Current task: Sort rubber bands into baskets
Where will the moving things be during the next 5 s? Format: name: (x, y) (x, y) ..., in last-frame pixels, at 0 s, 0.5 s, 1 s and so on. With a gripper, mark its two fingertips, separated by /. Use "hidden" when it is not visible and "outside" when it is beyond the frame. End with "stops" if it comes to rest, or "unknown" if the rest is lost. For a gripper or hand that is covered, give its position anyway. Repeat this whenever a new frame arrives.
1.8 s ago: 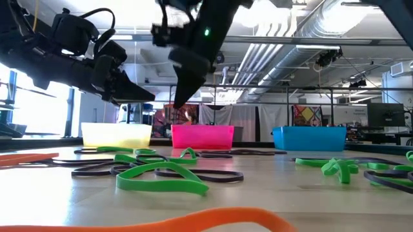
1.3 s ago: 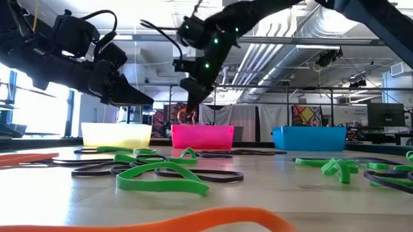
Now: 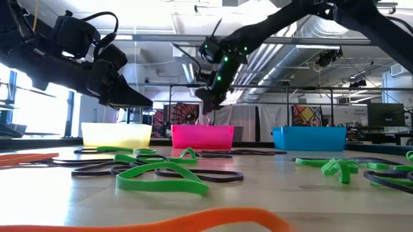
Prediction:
orange rubber band: (25, 159) (25, 159) (25, 159) (25, 159) (25, 159) (25, 159) (25, 159) (25, 159) (28, 159) (37, 152) (80, 138)
robot's left gripper: (153, 105)/(153, 105) (153, 105)/(153, 105) (153, 104)/(153, 104) (153, 104)/(153, 104) (157, 111)/(157, 111) (144, 124)/(143, 124) (95, 140)/(89, 139) (63, 151)/(52, 150) (60, 161)/(52, 161) (68, 148)/(68, 148) (89, 117)/(88, 117)
robot's right gripper: (204, 114)/(207, 112) (189, 104)/(190, 104) (173, 107)/(173, 107) (202, 99)/(202, 99) (206, 109)/(206, 109) (215, 120)/(215, 120) (220, 125)/(220, 125) stops

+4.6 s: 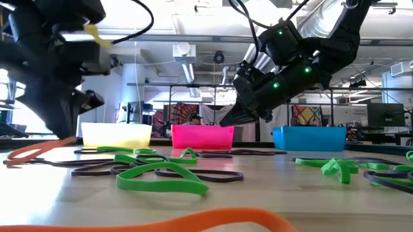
orange rubber band: (39, 151) (91, 134) (142, 118) (183, 105) hidden hidden hidden hidden hidden hidden hidden
robot's left gripper: (71, 141)/(71, 141) (99, 110)/(99, 110) (166, 92)/(166, 92) (189, 99)/(189, 99) (199, 112)/(199, 112) (196, 111)/(197, 111) (188, 85)/(188, 85) (177, 71)/(177, 71) (169, 62)/(169, 62) stops
robot's right gripper: (220, 125)/(220, 125) (220, 125)/(220, 125) (220, 125)/(220, 125) (221, 125)/(221, 125) (223, 128)/(223, 128) (223, 129)/(223, 129) (223, 130)/(223, 130) (214, 124)/(215, 125) (238, 103)/(233, 110) (272, 84)/(261, 106) (247, 34)/(239, 67)

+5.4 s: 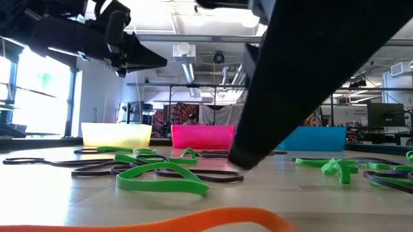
orange rubber band: (158, 224) (164, 182) (169, 140) (175, 98) (190, 139) (197, 120) (209, 122) hidden hidden hidden hidden
robot's left gripper: (167, 63)/(167, 63) (166, 66)/(166, 66) (165, 66)/(165, 66) (164, 68)/(164, 68) (166, 82)/(166, 82) (167, 85)/(167, 85) (167, 85)/(167, 85) (167, 84)/(167, 84) (167, 85)/(167, 85) (167, 85)/(167, 85) (149, 117)/(149, 116)
robot's right gripper: (246, 143)/(241, 157) outside/(242, 229) (214, 145)/(214, 145) (194, 94)/(194, 94) (198, 124)/(198, 124) (205, 114)/(205, 114) (212, 117)/(212, 117) (217, 123)/(220, 123) (220, 125)/(220, 125) (223, 105)/(223, 105) (233, 104)/(233, 104)

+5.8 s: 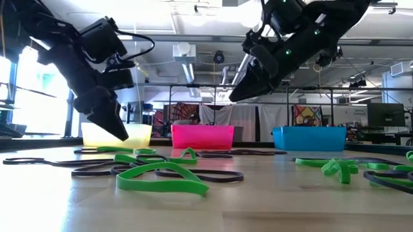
green rubber band: (110, 150) (110, 150) (111, 145) (115, 133) (119, 121) (121, 121) hidden hidden hidden hidden hidden
robot's left gripper: (127, 137)/(126, 139) (128, 147)/(124, 151) (125, 152)/(123, 153) (141, 128)/(141, 129) (135, 108)/(135, 108) (125, 129)/(125, 129) (130, 134)/(131, 134) (138, 112)/(142, 113) (158, 96)/(156, 95) (158, 124)/(151, 124) (150, 151)/(146, 152)

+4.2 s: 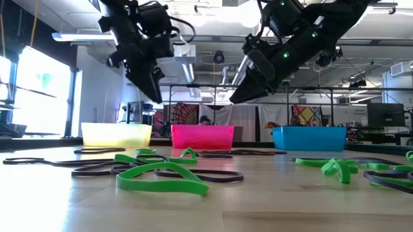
robot's left gripper: (159, 103)/(156, 102) (154, 137)/(148, 137) (149, 150)/(147, 151) (151, 134)/(151, 134) (134, 105)/(134, 105) (127, 124)/(127, 124) (131, 117)/(134, 118) (147, 105)/(151, 105) (173, 93)/(176, 93) (199, 79)/(201, 78) (202, 82)/(203, 79)
robot's right gripper: (230, 100)/(233, 102) (230, 101)/(233, 102) (231, 101)/(233, 103) (231, 102)/(234, 103) (231, 102)/(234, 103) (231, 102)/(234, 103) (232, 102)/(235, 104) (233, 104)/(236, 106) (248, 118)/(250, 119) (348, 128)/(347, 127) outside

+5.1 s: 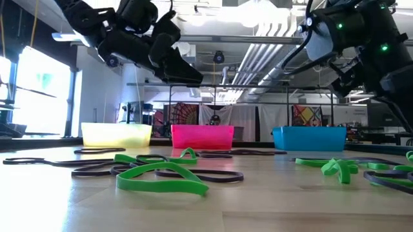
green rubber band: (410, 157) (410, 157) (368, 142) (284, 111) (231, 86) (216, 73) (210, 63) (207, 61) (178, 80) (143, 108) hidden
robot's left gripper: (202, 81)/(203, 78) (201, 84)/(201, 81) (200, 86)/(201, 83) (199, 87)/(199, 84) (207, 72)/(207, 67) (210, 67)/(211, 58) (213, 56)/(211, 48) (211, 58)/(211, 57) (183, 80)/(183, 79) (134, 104)/(134, 104) (127, 126)/(130, 127)
robot's right gripper: outside outside (401, 146)/(401, 146) (265, 97)/(265, 97) (227, 73)/(227, 73) (217, 59)/(217, 59) (215, 51)/(215, 51) (213, 48)/(215, 50) (216, 54)/(222, 58) (217, 59)/(224, 62) (219, 62)/(225, 64)

